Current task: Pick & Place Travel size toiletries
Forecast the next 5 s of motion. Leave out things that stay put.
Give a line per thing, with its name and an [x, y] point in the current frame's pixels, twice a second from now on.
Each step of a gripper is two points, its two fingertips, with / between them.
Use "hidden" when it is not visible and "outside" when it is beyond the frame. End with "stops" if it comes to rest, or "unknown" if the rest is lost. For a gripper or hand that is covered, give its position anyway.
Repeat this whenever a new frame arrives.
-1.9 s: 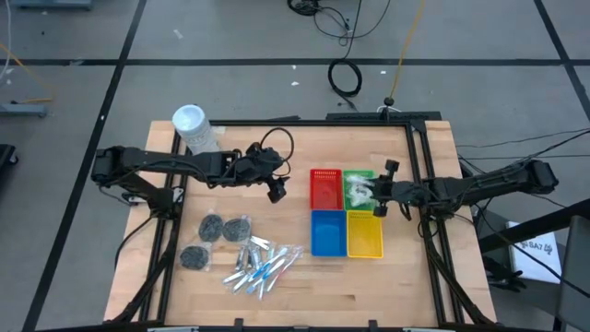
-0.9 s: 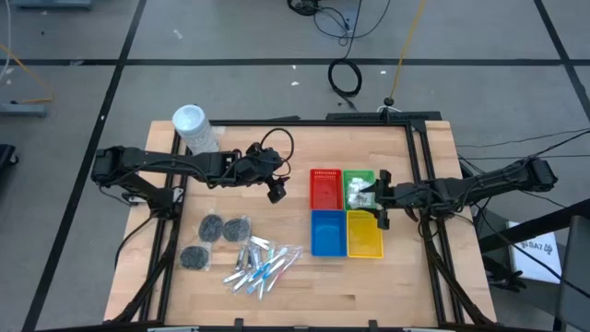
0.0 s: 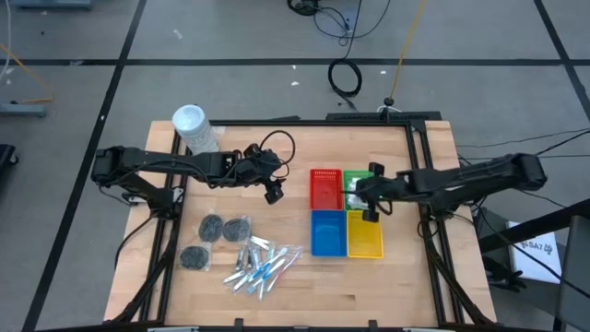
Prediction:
robot's left gripper: [278, 163]/[286, 179] [278, 163]/[286, 179] [277, 163]/[286, 179] [277, 164]/[286, 179] [277, 163]/[286, 179] [277, 163]/[286, 179] [284, 170]/[291, 188] [258, 172]/[265, 189] [248, 180]/[254, 195] [241, 202]/[247, 214] [201, 221]/[214, 227]
robot's right gripper: [356, 192]/[356, 192] [358, 199]/[358, 199] [357, 194]/[357, 194] [356, 190]/[356, 190] [355, 191]/[355, 191] [363, 193]/[363, 193] [376, 191]/[376, 191] [380, 195]/[380, 195] stops

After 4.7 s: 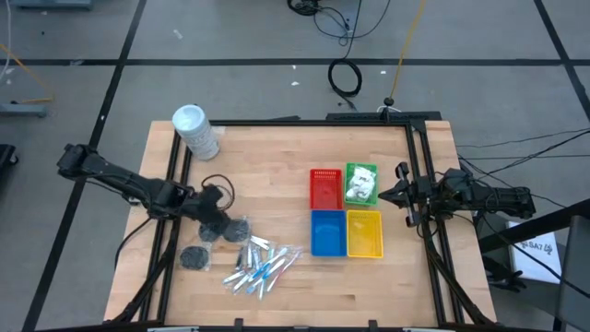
dark round item in clear wrapper: [210, 228] [210, 228] [213, 229] [214, 228] [217, 226] [226, 216] [247, 198] [274, 189] [295, 185] [316, 181] [323, 181]
robot's left gripper: [221, 213]/[231, 222] [199, 221]/[212, 228] [205, 221]/[218, 229] [210, 220]/[214, 223] [214, 217]/[214, 217] [220, 209]/[220, 209] [242, 193]/[242, 193] [272, 178]/[272, 178] [301, 175]/[301, 175] [311, 174]/[311, 174] [317, 177]/[317, 177]

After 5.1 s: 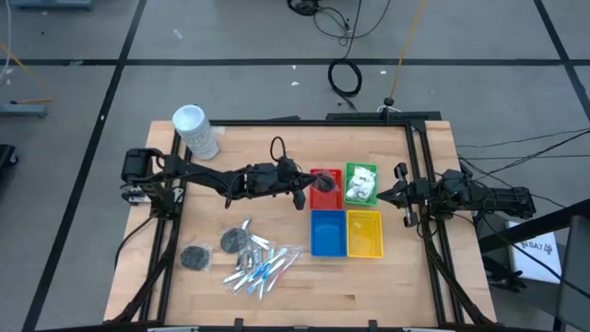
robot's left gripper: [317, 177]/[317, 177] [320, 179]/[320, 179] [323, 179]/[323, 179] [320, 175]/[325, 183] [284, 184]/[288, 195] [246, 218]/[255, 225] [234, 235]/[244, 242] [235, 233]/[245, 239] [230, 234]/[241, 241] [233, 236]/[238, 240] [235, 237]/[236, 237]

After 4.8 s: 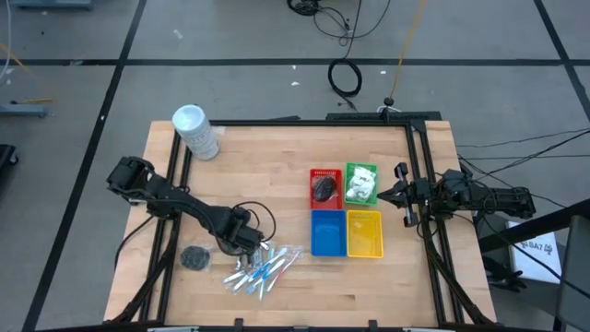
dark round item in clear wrapper: [232, 240] hidden hidden [271, 218] [292, 205] [314, 193] [322, 189] [325, 188] [325, 190] stops
robot's left gripper: [236, 238]/[236, 238] [238, 234]/[238, 234] [246, 222]/[246, 222] [275, 217]/[275, 217] [300, 205]/[300, 205] [310, 202]/[310, 202] [322, 191]/[322, 191] [330, 182]/[330, 182] [329, 190]/[329, 190] [328, 190]/[328, 191] [320, 183]/[324, 192]

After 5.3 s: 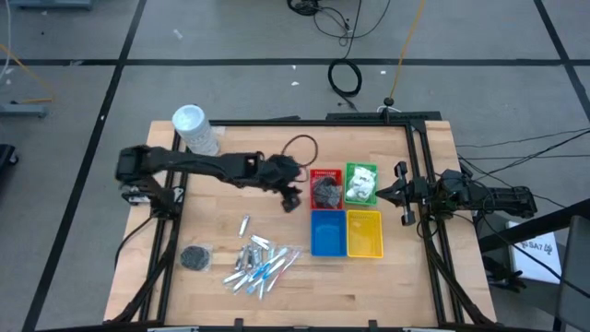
dark round item in clear wrapper: [195, 257] [195, 257] hidden hidden hidden hidden [247, 207] [263, 197] [293, 179] [326, 180] [330, 185]
robot's left gripper: [296, 182]/[301, 192] [229, 222]/[239, 230] [187, 254]/[201, 254] [185, 253]/[198, 253] [200, 255]/[207, 255] [218, 242]/[218, 242] [236, 222]/[236, 222] [272, 204]/[272, 204] [293, 182]/[293, 182] [325, 182]/[325, 182] [325, 191]/[325, 191]

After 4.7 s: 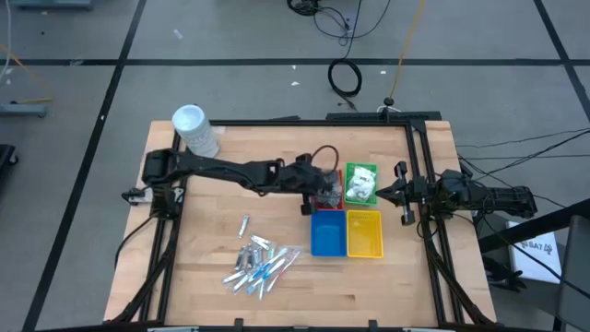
robot's left gripper: [326, 186]/[326, 186] [327, 193]/[327, 193] [327, 192]/[327, 194] [328, 183]/[329, 196] [328, 172]/[329, 175] [330, 187]/[330, 187] [330, 197]/[330, 197] [329, 199]/[329, 199] [332, 187]/[332, 187] [320, 196]/[320, 196] [273, 208]/[273, 208]

